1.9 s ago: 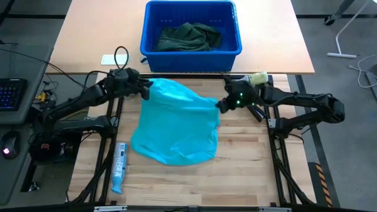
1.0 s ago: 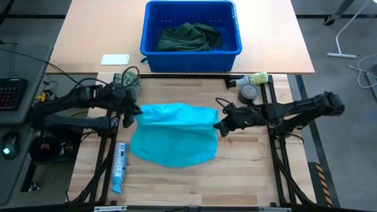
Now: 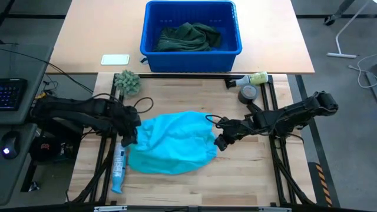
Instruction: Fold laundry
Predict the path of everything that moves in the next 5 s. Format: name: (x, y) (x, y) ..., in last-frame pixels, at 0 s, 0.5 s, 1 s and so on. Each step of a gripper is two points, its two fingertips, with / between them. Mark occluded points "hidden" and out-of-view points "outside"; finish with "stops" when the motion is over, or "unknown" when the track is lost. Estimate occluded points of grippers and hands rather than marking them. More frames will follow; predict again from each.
turquoise garment: (172, 143) (173, 145) (174, 148) stops
robot's left gripper: (137, 142)/(137, 142) (142, 148)/(142, 149) (142, 156)/(143, 158) (135, 169)/(136, 171) (132, 175)/(133, 177) (151, 136)/(151, 136) (154, 135)/(154, 135) stops
robot's right gripper: (214, 143)/(215, 143) (216, 144)/(217, 143) (223, 144)/(223, 143) (226, 143)/(226, 143) (225, 139)/(226, 138) (207, 131)/(207, 131) (203, 140)/(205, 139) (198, 137)/(201, 135) (199, 139)/(203, 137) (199, 138)/(203, 135) (197, 140)/(201, 138)

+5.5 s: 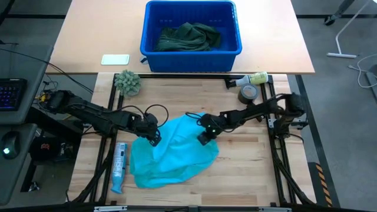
turquoise garment: (174, 151) (178, 152) (182, 152) (187, 153) (188, 154) (190, 154) (190, 154) (191, 153) (191, 150) (192, 146) (192, 145)
robot's left gripper: (156, 133)/(156, 133) (155, 128)/(155, 128) (157, 129)/(157, 129) (163, 142)/(163, 142) (161, 144)/(161, 144) (162, 144)/(162, 144) (162, 144)/(162, 144) (163, 142)/(163, 142) (164, 137)/(164, 137) (163, 130)/(163, 130) (165, 130)/(165, 130)
robot's right gripper: (201, 140)/(201, 140) (213, 140)/(213, 140) (218, 142)/(218, 142) (218, 142)/(218, 142) (220, 145)/(220, 145) (234, 157)/(234, 157) (229, 158)/(229, 158) (203, 150)/(203, 150) (193, 153)/(193, 153) (206, 159)/(206, 159) (198, 138)/(198, 138)

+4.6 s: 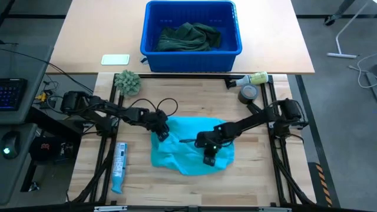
robot's left gripper: (163, 130)/(163, 130) (164, 132)/(164, 132) (151, 147)/(152, 147) (150, 148)/(154, 150) (155, 157)/(159, 158) (157, 156)/(157, 156) (153, 157)/(153, 157) (153, 157)/(153, 157) (157, 151)/(157, 151) (156, 160)/(156, 160) (154, 173)/(154, 173)
robot's right gripper: (204, 158)/(204, 158) (197, 132)/(197, 132) (200, 116)/(200, 116) (202, 117)/(202, 117) (203, 117)/(203, 117) (207, 123)/(207, 123) (213, 163)/(213, 163) (205, 168)/(205, 168) (181, 176)/(181, 176) (175, 175)/(175, 175) (173, 163)/(173, 163)

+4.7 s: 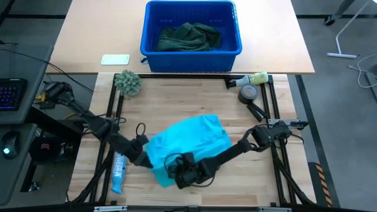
turquoise garment: (187, 149) (185, 146) (184, 143) (184, 143) (184, 143) (184, 143) (184, 143) (183, 147) (190, 141) (195, 137) (196, 138)
robot's left gripper: (152, 167)/(152, 167) (157, 179)/(157, 179) (158, 194)/(158, 194) (155, 195)/(155, 195) (164, 160)/(164, 160) (163, 148)/(163, 148) (166, 155)/(166, 155) (165, 165)/(165, 165) (167, 150)/(167, 150) (176, 139)/(176, 139) (163, 129)/(163, 129)
robot's right gripper: (176, 169)/(176, 169) (173, 162)/(173, 162) (172, 164)/(172, 164) (173, 172)/(173, 172) (181, 172)/(181, 172) (206, 154)/(206, 154) (215, 156)/(215, 156) (208, 145)/(208, 145) (218, 145)/(218, 145) (220, 152)/(220, 152) (230, 141)/(230, 141)

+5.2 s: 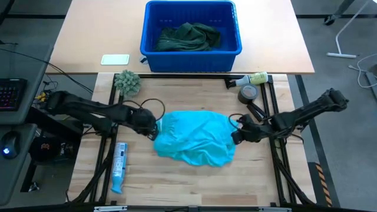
turquoise garment: (196, 138) (196, 138) (196, 138) (196, 138) (196, 138) (196, 138) (196, 137) (203, 138) (211, 139) (220, 140) (223, 141)
robot's left gripper: (150, 131)/(150, 131) (157, 131)/(157, 131) (156, 131)/(156, 131) (156, 132)/(156, 132) (157, 133)/(157, 133) (157, 133)/(157, 133) (157, 135)/(157, 135) (164, 139)/(164, 139) (174, 140)/(174, 140) (185, 139)/(185, 139) (202, 144)/(202, 144)
robot's right gripper: (231, 135)/(231, 135) (231, 133)/(231, 133) (233, 128)/(233, 128) (238, 135)/(245, 132) (231, 141)/(239, 140) (223, 143)/(229, 143) (221, 139)/(228, 140) (225, 138)/(226, 138) (235, 138)/(235, 138) (237, 127)/(237, 127) (225, 132)/(225, 132)

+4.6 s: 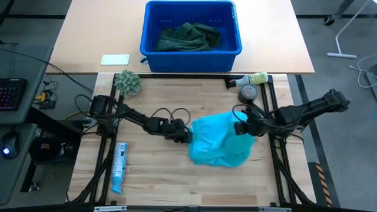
robot's left gripper: (189, 140)/(189, 140) (202, 144)/(202, 144) (202, 143)/(202, 143) (201, 143)/(201, 143) (200, 140)/(200, 140) (200, 143)/(200, 143) (198, 146)/(198, 146) (189, 126)/(189, 126) (185, 127)/(185, 127) stops
robot's right gripper: (235, 128)/(235, 128) (224, 133)/(224, 133) (223, 134)/(223, 134) (220, 144)/(223, 143) (215, 140)/(217, 139) (220, 138)/(222, 136) (237, 131)/(241, 129) (224, 133)/(224, 133) (204, 113)/(204, 113) (229, 130)/(229, 130) (217, 154)/(217, 154)

